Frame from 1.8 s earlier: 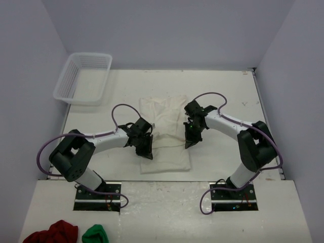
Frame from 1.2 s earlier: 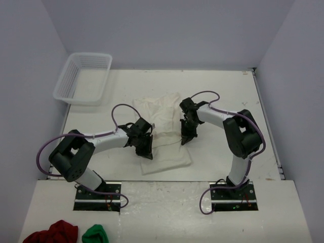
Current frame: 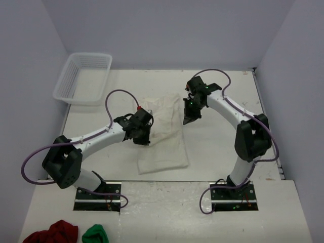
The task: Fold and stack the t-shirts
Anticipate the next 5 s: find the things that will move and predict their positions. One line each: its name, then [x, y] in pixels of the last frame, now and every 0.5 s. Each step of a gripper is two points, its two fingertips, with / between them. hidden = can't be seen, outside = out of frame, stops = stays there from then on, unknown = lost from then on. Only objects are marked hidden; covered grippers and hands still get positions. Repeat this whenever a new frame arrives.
robot's left gripper: [148, 145]/[148, 145] [149, 143]/[149, 143] [147, 146]/[147, 146] [145, 152]/[145, 152] [147, 148]/[147, 148] [152, 137]/[152, 137] [142, 110]/[142, 110] [146, 123]/[146, 123] [135, 148]/[135, 148] [139, 148]/[139, 148] [145, 141]/[145, 141]
robot's right gripper: [184, 124]/[184, 124] [180, 147]/[180, 147] [174, 154]/[174, 154] [173, 156]/[173, 156] [173, 156]/[173, 156] [172, 157]/[172, 157] [171, 158]/[171, 158] stops

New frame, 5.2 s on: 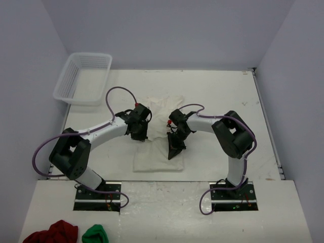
robot's left gripper: [145, 140]/[145, 140] [147, 140]/[147, 140] [146, 135]/[146, 135] [140, 135]/[140, 135] [140, 135]/[140, 135] [139, 137]/[139, 137] [133, 134]/[133, 134] [129, 137]/[135, 136] [133, 156]/[139, 155] [135, 163]/[141, 162] [135, 164]/[142, 163]
robot's right gripper: [169, 159]/[169, 159] [169, 159]/[169, 159] [169, 159]/[169, 159] [168, 147]/[168, 147] [167, 140]/[167, 140] [173, 132]/[173, 132] [174, 125]/[176, 125] [180, 138]/[196, 139] [185, 151]/[198, 155] [183, 153]/[195, 158] [181, 155]/[189, 160]

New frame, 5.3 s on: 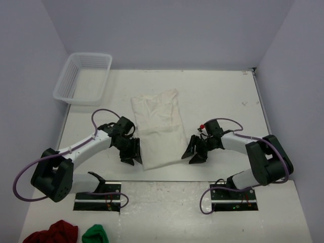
white t-shirt: [160, 130] [160, 130] [160, 130] [160, 130] [160, 130] [160, 130] [160, 130] [160, 130] [160, 130] [161, 133] [162, 138]
robot's left gripper: [135, 164]/[142, 163] [135, 164]/[142, 162] [135, 164]/[142, 162] [133, 164]/[141, 163] [136, 169]/[144, 167] [138, 168]/[146, 165] [144, 165]/[150, 162] [145, 165]/[150, 163] [148, 164]/[148, 164] [143, 165]/[143, 165] [138, 170]/[138, 170]
robot's right gripper: [182, 158]/[189, 163] [185, 153]/[192, 157] [185, 153]/[191, 157] [187, 157]/[187, 157] [187, 157]/[187, 157] [187, 157]/[187, 157] [187, 157]/[187, 157] [187, 157]/[187, 157] [187, 157]/[187, 157] [189, 161]/[189, 161] [188, 168]/[188, 168]

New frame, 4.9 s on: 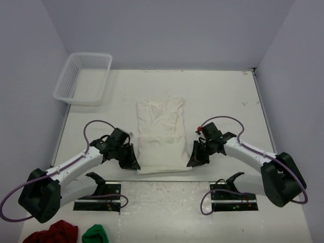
white t-shirt: [162, 137] [163, 139] [163, 131] [163, 122] [161, 118] [160, 117] [160, 117] [160, 117] [159, 119] [159, 128] [158, 140]
robot's left gripper: [139, 168]/[139, 168] [138, 169]/[138, 169] [141, 144]/[141, 144] [143, 112]/[143, 112] [142, 107]/[143, 107] [127, 98]/[141, 95] [146, 100]/[146, 100] [152, 114]/[152, 114] [150, 120]/[150, 120] [148, 134]/[148, 134] [144, 147]/[144, 147]
robot's right gripper: [188, 166]/[188, 166] [189, 171]/[189, 171] [186, 148]/[186, 148] [180, 111]/[180, 111] [179, 107]/[181, 108] [177, 97]/[191, 101] [176, 100]/[176, 100] [160, 117]/[160, 117] [164, 124]/[164, 124] [169, 140]/[169, 140] [172, 155]/[172, 155]

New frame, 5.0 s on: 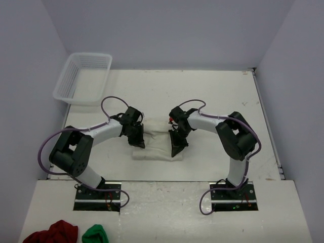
robot's left gripper: [144, 147]/[144, 147] [144, 147]/[144, 147] [144, 148]/[144, 148] [143, 149]/[143, 149] [140, 138]/[140, 138] [146, 128]/[146, 128] [149, 127]/[149, 127] [149, 129]/[149, 129] [149, 129]/[149, 129] [145, 125]/[145, 125] [141, 117]/[141, 117]
robot's right gripper: [172, 156]/[172, 156] [164, 135]/[164, 135] [163, 135]/[163, 135] [163, 123]/[163, 123] [168, 110]/[168, 110] [175, 118]/[175, 118] [176, 144]/[176, 144] [174, 148]/[174, 148] [176, 154]/[176, 154] [174, 150]/[174, 150] [172, 148]/[172, 148]

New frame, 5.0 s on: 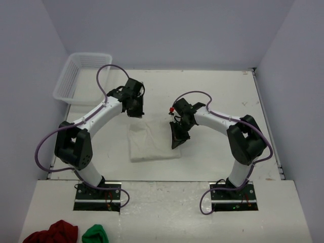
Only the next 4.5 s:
robot's left gripper: [142, 117]/[142, 117] [139, 122]/[139, 122] [136, 127]/[136, 127] [128, 129]/[128, 129] [123, 122]/[123, 122] [132, 124]/[132, 124] [140, 129]/[140, 129] [139, 133]/[139, 133] [138, 136]/[138, 136] [138, 136]/[138, 136]
robot's right gripper: [172, 148]/[172, 148] [173, 150]/[173, 150] [174, 153]/[174, 153] [174, 154]/[174, 154] [173, 147]/[173, 147] [171, 134]/[187, 135] [169, 132]/[181, 135] [167, 134]/[178, 139] [160, 135]/[170, 141] [162, 137]/[169, 141]

